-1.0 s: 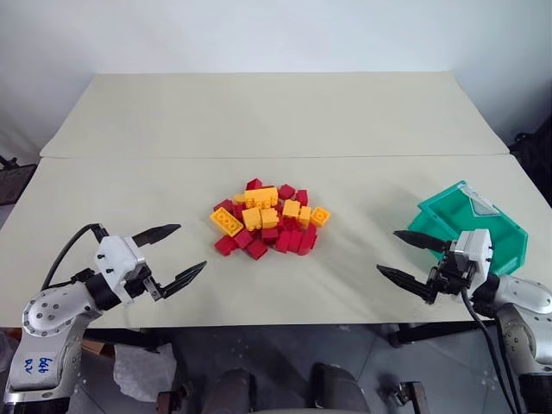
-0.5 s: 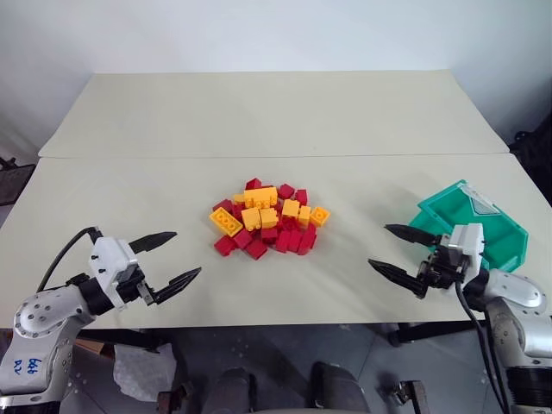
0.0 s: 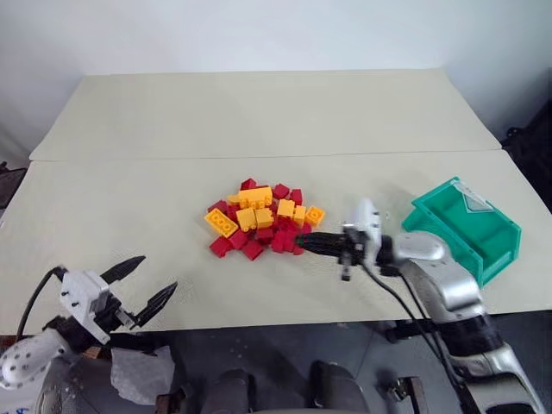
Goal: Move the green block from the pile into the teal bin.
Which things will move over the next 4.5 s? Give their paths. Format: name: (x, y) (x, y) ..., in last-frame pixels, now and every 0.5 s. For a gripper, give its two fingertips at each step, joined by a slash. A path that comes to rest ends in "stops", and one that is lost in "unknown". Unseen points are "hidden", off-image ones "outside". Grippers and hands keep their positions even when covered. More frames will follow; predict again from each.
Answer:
green block: hidden hidden (241, 191) (238, 191) (235, 191) (233, 193) (235, 187) (243, 158) (415, 153) (493, 207)
long yellow block: (255, 198) (247, 194) (242, 171) (240, 173) (238, 173) (234, 173) (233, 171) (241, 170) (242, 169) (252, 168)
yellow block: (238, 200) (233, 198) (224, 180) (221, 181) (218, 181) (216, 182) (217, 182) (223, 180) (225, 180) (235, 179)
small red block: (248, 185) (243, 184) (228, 158) (224, 159) (223, 159) (221, 159) (221, 158) (227, 157) (229, 157) (239, 156)
left gripper: (146, 256)/(178, 282) (146, 260)/(180, 284) (171, 239)/(202, 266) (168, 236)/(200, 262) (159, 231)/(193, 254) (158, 227)/(193, 250) (158, 227)/(193, 250) (170, 220)/(203, 246) (241, 204)/(262, 244) (276, 210)/(289, 254)
right gripper: (296, 237)/(294, 241) (236, 212)/(235, 216) (256, 199)/(255, 203) (250, 204)/(248, 210) (244, 182)/(234, 200) (235, 180)/(222, 199) (238, 174)/(229, 189) (248, 145)/(238, 163) (430, 140)/(409, 160) (509, 198)/(481, 210)

